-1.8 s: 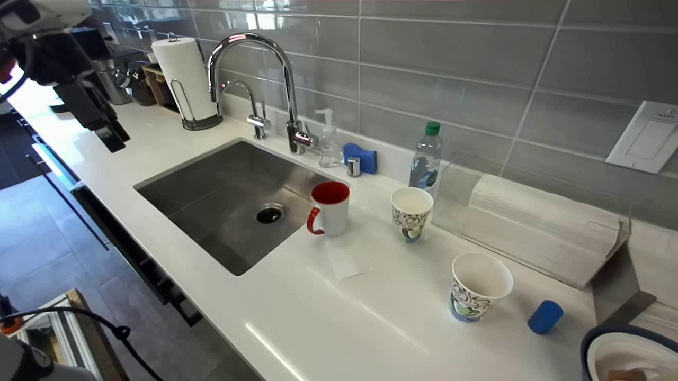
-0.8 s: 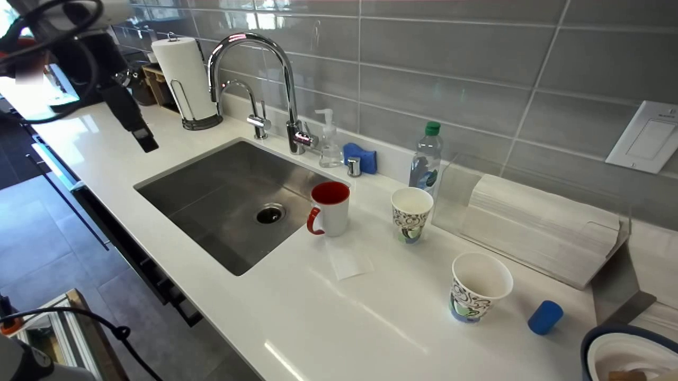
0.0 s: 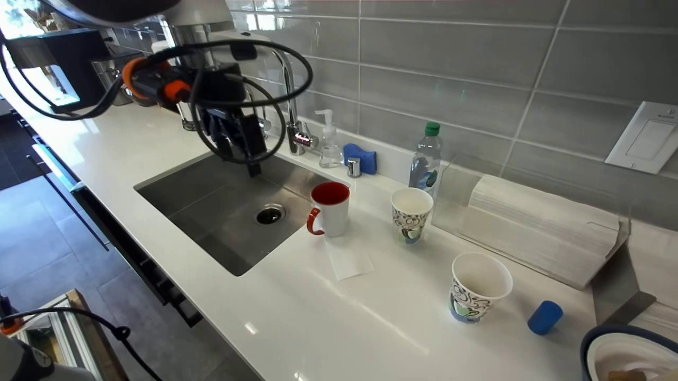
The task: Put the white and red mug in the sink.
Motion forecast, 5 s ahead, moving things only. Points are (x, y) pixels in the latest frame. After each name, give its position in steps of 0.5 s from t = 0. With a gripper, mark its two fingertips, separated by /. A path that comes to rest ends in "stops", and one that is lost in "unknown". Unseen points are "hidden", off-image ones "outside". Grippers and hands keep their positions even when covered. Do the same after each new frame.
gripper: (256, 174)/(230, 160) (274, 187)/(248, 170) (283, 189)/(256, 172) (310, 221)/(283, 202) (319, 237)/(290, 220) (320, 237)/(296, 224) (322, 231)/(300, 219) (320, 233)/(303, 224) (316, 233)/(308, 229) (315, 233)/(309, 230) (321, 228)/(315, 225)

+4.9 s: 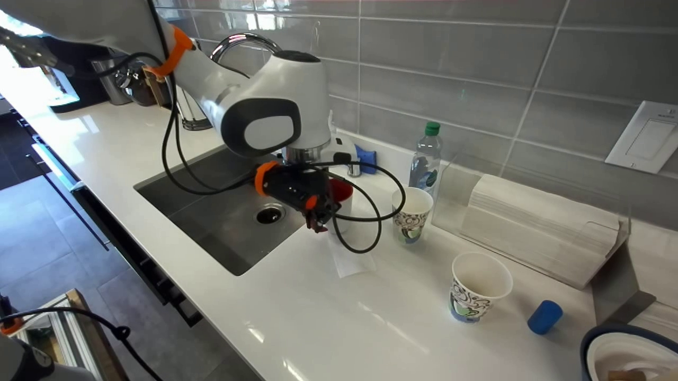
white and red mug: (333, 206) (332, 196) (322, 192) (288, 191) (254, 187) (248, 188) (242, 188) (245, 189) (249, 195) (245, 194) (242, 194)
gripper: (319, 231)/(313, 227) (321, 223)/(314, 221) (313, 217)/(307, 215) (278, 216)/(270, 216) (255, 209)/(247, 209) (256, 212)/(248, 213) (242, 199)/(235, 200) (259, 201)/(254, 203) (266, 204)/(261, 206) (259, 203)/(254, 206) (256, 205)/(252, 207)

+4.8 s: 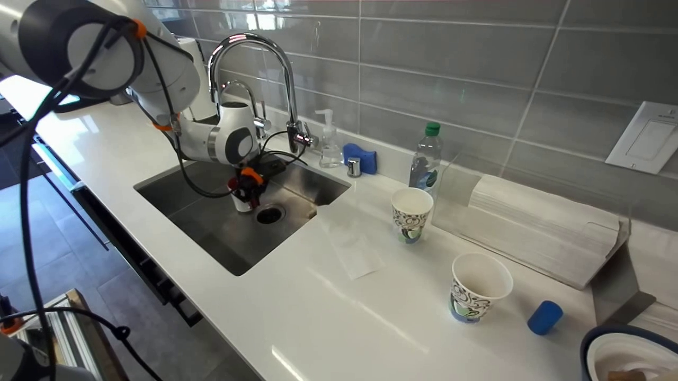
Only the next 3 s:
gripper: (257, 204)/(253, 207) (259, 201)/(250, 206) (267, 185)/(246, 196) (256, 180)/(229, 185) (269, 169)/(237, 171) (262, 133)/(229, 132) (230, 101)/(201, 98)

